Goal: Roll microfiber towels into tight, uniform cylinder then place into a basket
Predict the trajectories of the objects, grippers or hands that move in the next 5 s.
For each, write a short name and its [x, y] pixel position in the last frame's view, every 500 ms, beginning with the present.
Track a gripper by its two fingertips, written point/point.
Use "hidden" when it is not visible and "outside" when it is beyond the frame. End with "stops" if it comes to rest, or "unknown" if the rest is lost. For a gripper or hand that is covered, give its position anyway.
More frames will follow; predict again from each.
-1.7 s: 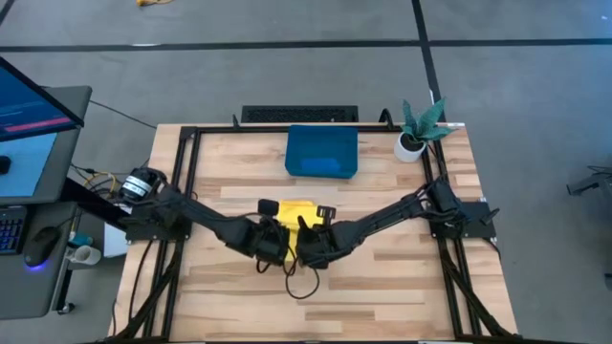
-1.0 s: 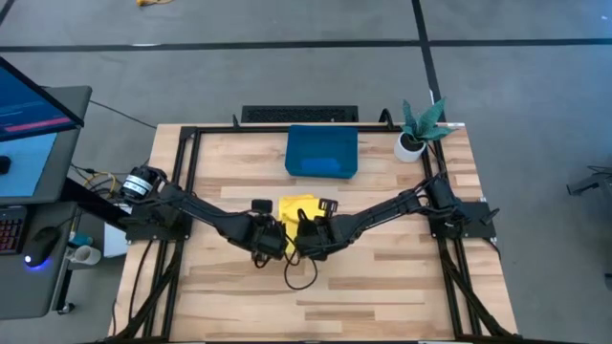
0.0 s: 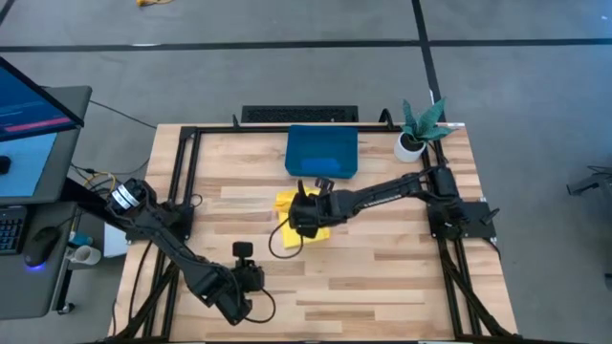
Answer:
yellow microfiber towel: [301, 218] [302, 217] [302, 217] [302, 217] [302, 217] [302, 217] [301, 220] [300, 221] [298, 225] [296, 228] [293, 231]
robot's left gripper: [261, 267]/[261, 272] [260, 269]/[260, 274] [260, 269]/[260, 274] [267, 256]/[268, 261] [281, 225]/[282, 229] [290, 209]/[292, 213] [284, 219]/[285, 223] [291, 235]/[292, 239] [291, 241]/[292, 245] [290, 245]/[290, 249] [281, 247]/[281, 252]
robot's right gripper: [307, 202]/[307, 202] [305, 203]/[307, 199] [305, 203]/[309, 191] [327, 211]/[330, 199] [333, 226]/[335, 215] [334, 228]/[336, 216] [330, 228]/[332, 216] [320, 231]/[323, 220] [311, 239]/[312, 228] [316, 248]/[317, 238] [314, 255]/[314, 244]

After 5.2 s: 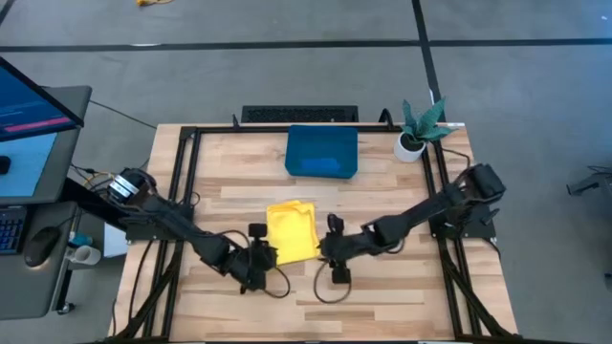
yellow microfiber towel: [293, 232] [293, 232] [293, 232] [292, 232] [292, 232] [291, 233] [292, 240] [293, 253] [291, 259] stops
robot's left gripper: [278, 249]/[278, 254] [276, 264]/[275, 269] [277, 263]/[277, 268] [279, 255]/[278, 267] [277, 253]/[276, 265] [276, 249]/[276, 260] [277, 262]/[276, 264] [274, 290]/[274, 292] [269, 289]/[269, 290] stops
robot's right gripper: [317, 260]/[316, 248] [326, 267]/[325, 254] [317, 265]/[316, 254] [313, 265]/[311, 252] [312, 257]/[311, 245] [311, 256]/[311, 247] [312, 260]/[312, 258] [319, 291]/[318, 290] [313, 282]/[313, 281] [309, 275]/[309, 274] [309, 274]/[309, 273]

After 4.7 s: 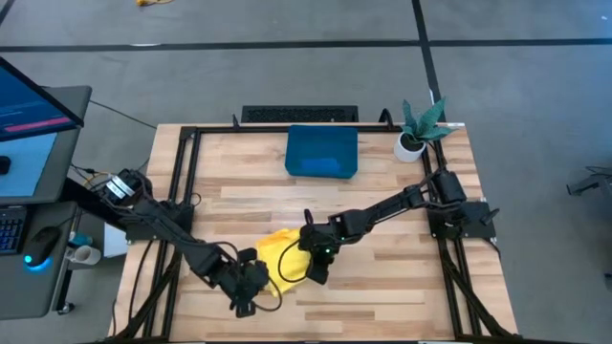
yellow microfiber towel: [286, 261] [286, 257] [287, 254] [288, 249] stops
robot's left gripper: [263, 288]/[263, 290] [277, 292]/[276, 294] [286, 281]/[286, 283] [282, 267]/[281, 269] [281, 265]/[281, 267] [280, 265]/[280, 266] [280, 265]/[280, 267] [280, 265]/[280, 267] [282, 268]/[282, 269] [278, 271]/[278, 273] [272, 267]/[272, 268]
robot's right gripper: [311, 275]/[311, 275] [307, 270]/[308, 270] [307, 270]/[307, 269] [308, 271]/[308, 271] [308, 277]/[311, 272] [324, 266]/[323, 256] [304, 285]/[301, 277] [305, 270]/[305, 269] [309, 263]/[309, 262] stops

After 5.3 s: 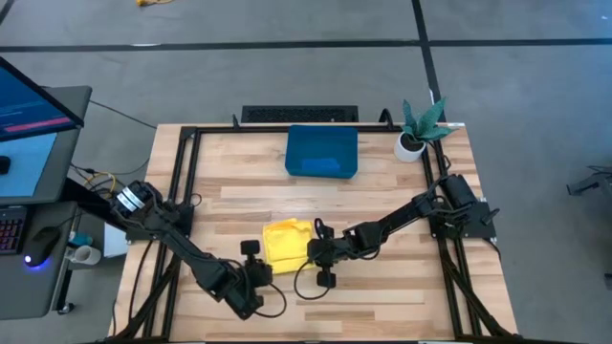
robot's right gripper: [309, 262]/[309, 261] [309, 262]/[309, 261] [309, 264]/[310, 262] [314, 260]/[314, 252] [321, 274]/[319, 266] [309, 276]/[305, 269] [312, 268]/[307, 255] [312, 265]/[307, 253] [310, 272]/[304, 260] [310, 273]/[304, 261] [307, 265]/[305, 254]

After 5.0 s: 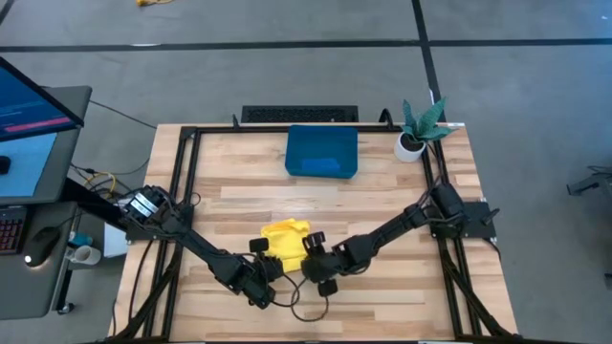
yellow microfiber towel: [287, 246] [282, 244] [283, 244] [285, 246] [292, 260] [294, 271] [294, 273] [294, 272] [294, 271] [297, 269] [300, 268]
robot's left gripper: [274, 266]/[274, 268] [274, 262]/[274, 268] [272, 262]/[271, 273] [273, 256]/[273, 267] [272, 269]/[272, 271] [273, 298]/[273, 300] [269, 298]/[269, 303] [267, 304]/[266, 311] [286, 293]/[285, 296] [290, 286]/[290, 287] [287, 278]/[287, 278]
robot's right gripper: [307, 265]/[305, 254] [306, 257]/[306, 256] [305, 262]/[305, 261] [305, 263]/[305, 262] [310, 280]/[310, 279] [314, 293]/[314, 292] [312, 287]/[313, 286] [311, 286]/[312, 285] [311, 287]/[311, 286] stops

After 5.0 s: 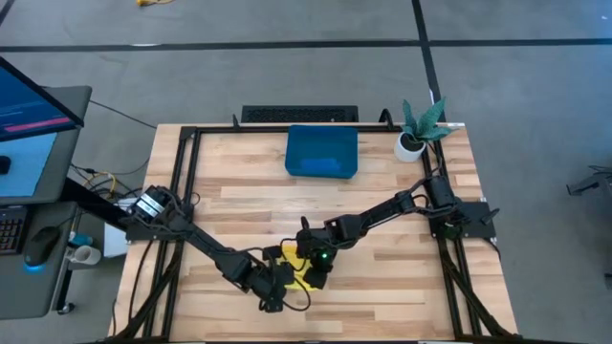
yellow microfiber towel: [300, 268] [302, 267] [304, 262] [307, 254] [311, 246] stops
robot's left gripper: [287, 278]/[287, 278] [285, 277]/[285, 277] [288, 275]/[288, 275] [295, 262]/[295, 262] [296, 258]/[296, 258] [297, 258]/[297, 258] [297, 255]/[297, 255] [292, 266]/[292, 266] [292, 256]/[289, 267] [289, 247]/[287, 259] [292, 251]/[289, 263]
robot's right gripper: [312, 290]/[313, 288] [316, 293]/[318, 285] [327, 280]/[327, 267] [328, 278]/[326, 263] [323, 275]/[320, 262] [324, 265]/[323, 252] [325, 258]/[325, 255] stops

